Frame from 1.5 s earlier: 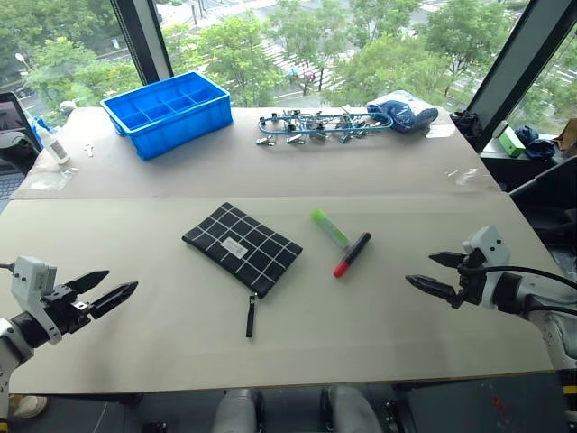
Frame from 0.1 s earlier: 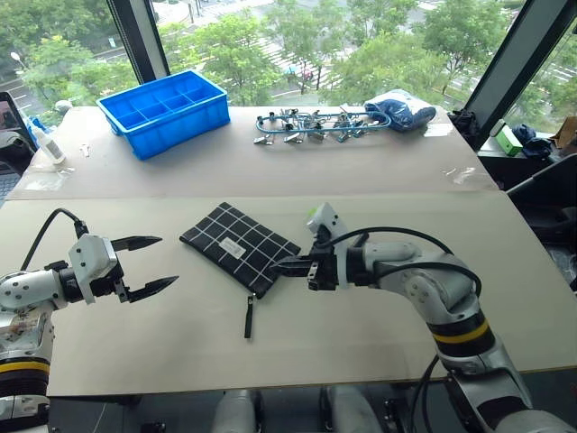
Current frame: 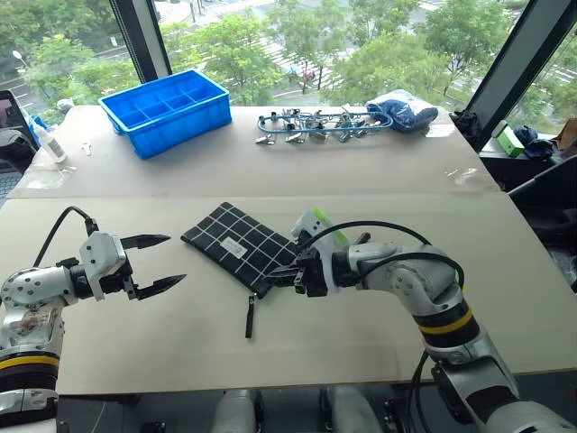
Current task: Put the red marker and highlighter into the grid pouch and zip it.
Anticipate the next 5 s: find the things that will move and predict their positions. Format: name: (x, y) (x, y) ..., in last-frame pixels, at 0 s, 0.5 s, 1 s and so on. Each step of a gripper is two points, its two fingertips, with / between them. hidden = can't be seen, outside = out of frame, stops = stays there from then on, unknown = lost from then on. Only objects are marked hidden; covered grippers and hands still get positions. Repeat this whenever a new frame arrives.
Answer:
black grid pouch: (242, 249) (238, 244) (235, 239) (232, 238) (232, 237) (234, 233) (255, 223) stops
left gripper: (171, 237)/(187, 274) (179, 241)/(194, 278) (188, 245)/(202, 281) (188, 244)/(204, 279) (186, 244)/(202, 279) (183, 246)/(200, 281) (182, 244)/(200, 277) (183, 236)/(201, 268) (182, 240)/(200, 272) (185, 239)/(202, 273) (193, 233)/(209, 267)
right gripper: (260, 281)/(269, 274) (262, 283)/(269, 277) (264, 285)/(269, 279) (254, 280)/(259, 274) (241, 279)/(246, 272) (245, 271)/(249, 266) (294, 247)/(297, 243) (279, 229)/(283, 225) stops

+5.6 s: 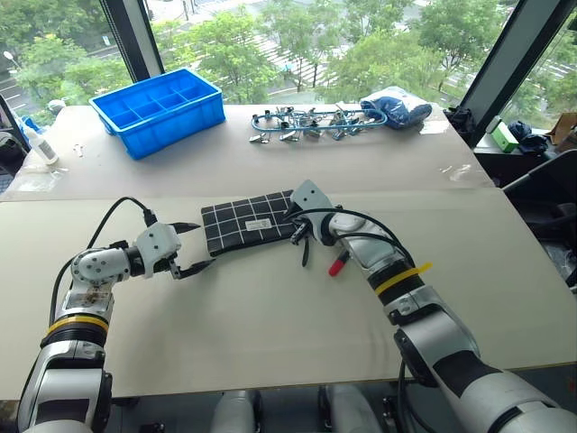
black grid pouch: (253, 222) (253, 222) (253, 219) (256, 219) (256, 198) (260, 196) (263, 208) (263, 208) (264, 209) (265, 210) (269, 207)
left gripper: (201, 226)/(216, 259) (215, 220)/(226, 255) (218, 236)/(219, 241) (220, 236)/(221, 240) (216, 222)/(218, 225) (219, 220)/(221, 223) (225, 231)/(226, 234) (225, 231)/(227, 235) (225, 230)/(227, 234) (226, 229)/(228, 232) (230, 227)/(232, 230)
right gripper: (285, 222)/(287, 217) (284, 222)/(286, 217) (285, 222)/(287, 217) (292, 226)/(294, 222) (308, 225)/(324, 214) (318, 230)/(341, 219) (302, 230)/(327, 219) (298, 227)/(310, 220) (288, 228)/(291, 224) (267, 232)/(270, 228) (238, 237)/(241, 234)

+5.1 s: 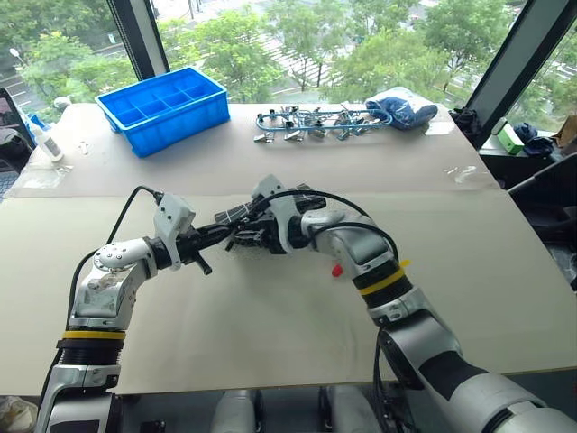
red and black marker: (352, 254) (352, 254) (352, 255) (353, 256) (353, 256) (363, 258) (368, 259) (356, 260) (349, 260) (349, 259) (351, 224)
right gripper: (233, 238)/(235, 235) (319, 231)/(325, 223) (351, 234)/(363, 229) (348, 242)/(361, 235) (345, 250)/(360, 241) (357, 250)/(363, 245) (369, 247)/(373, 242) (356, 242)/(360, 235) (345, 246)/(353, 241) (343, 266)/(354, 262) (350, 238)/(358, 231)

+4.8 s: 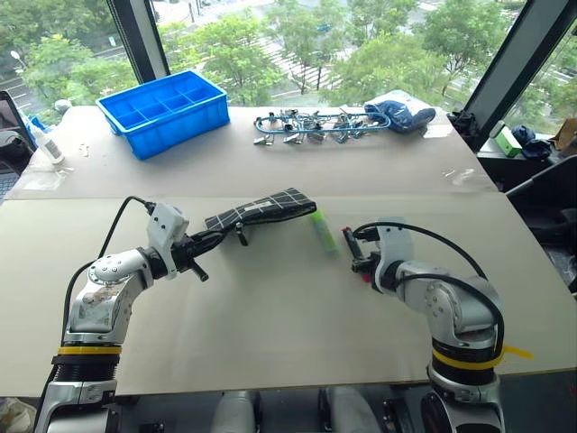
black grid pouch: (261, 209) (265, 207) (270, 207) (273, 210) (273, 212) (269, 208) (273, 214) (271, 200) (273, 213) stops
red and black marker: (357, 255) (343, 178) (321, 209) (301, 219) (276, 222) (283, 216) (279, 219) hidden (281, 217) stops
left gripper: (224, 232)/(225, 235) (228, 230)/(230, 234) (232, 229)/(234, 233) (236, 230)/(237, 234) (239, 230)/(241, 234) (241, 230)/(243, 234) (242, 227)/(243, 231) (243, 228)/(245, 232) (237, 232)/(239, 235) stops
right gripper: (352, 268)/(360, 262) (348, 193)/(355, 185) (328, 213)/(332, 206) (310, 218)/(312, 210) (288, 217)/(290, 209) (302, 211)/(305, 204) (287, 218)/(288, 207) (282, 187)/(279, 179) (331, 229)/(341, 217) (324, 241)/(332, 229) (319, 238)/(331, 226)

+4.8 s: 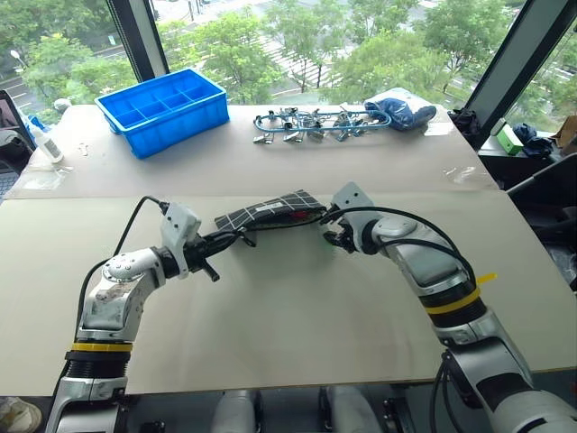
black grid pouch: (271, 212) (270, 212) (272, 214) (273, 214) (273, 214) (275, 214) (273, 204) (273, 217) (279, 212) (287, 217) (287, 215)
green highlighter: (323, 231) (323, 231) (336, 227) (341, 215) (327, 216) (316, 216) (282, 216) (282, 223) (285, 218) hidden hidden
left gripper: (236, 232)/(238, 235) (236, 233)/(238, 237) (235, 233)/(237, 237) (235, 232)/(237, 236) (236, 232)/(238, 235) (239, 229)/(241, 233) (241, 229)/(243, 233) (242, 230)/(243, 234) (243, 228)/(245, 232) stops
right gripper: (323, 235)/(332, 226) (312, 241)/(329, 228) (330, 235)/(342, 229) (344, 225)/(351, 212) (335, 225)/(339, 210) (324, 220)/(326, 207) (291, 215)/(293, 198) (279, 233)/(281, 211) (323, 219)/(331, 189) (274, 269)/(288, 253) (255, 251)/(265, 239)

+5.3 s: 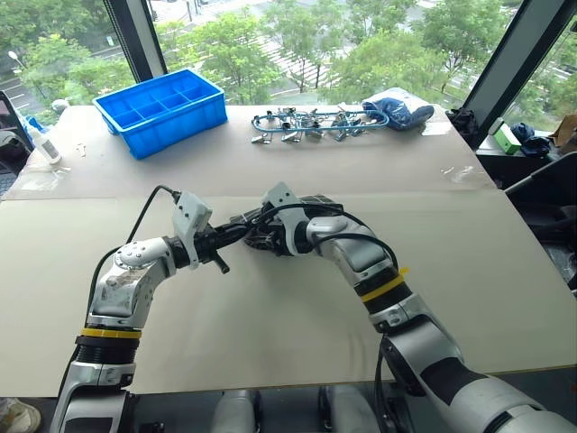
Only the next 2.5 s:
black grid pouch: (288, 214) (286, 209) (289, 215) (293, 221) (296, 229) (298, 236)
left gripper: (247, 226)/(249, 229) (250, 227)/(252, 231) (251, 231)/(252, 235) (247, 234)/(254, 244) (243, 238)/(256, 255) (238, 242)/(258, 266)
right gripper: (243, 241)/(252, 231) (263, 229)/(266, 225) (340, 227)/(343, 224) (365, 234)/(370, 227) (379, 244)/(387, 233) (394, 254)/(405, 239)

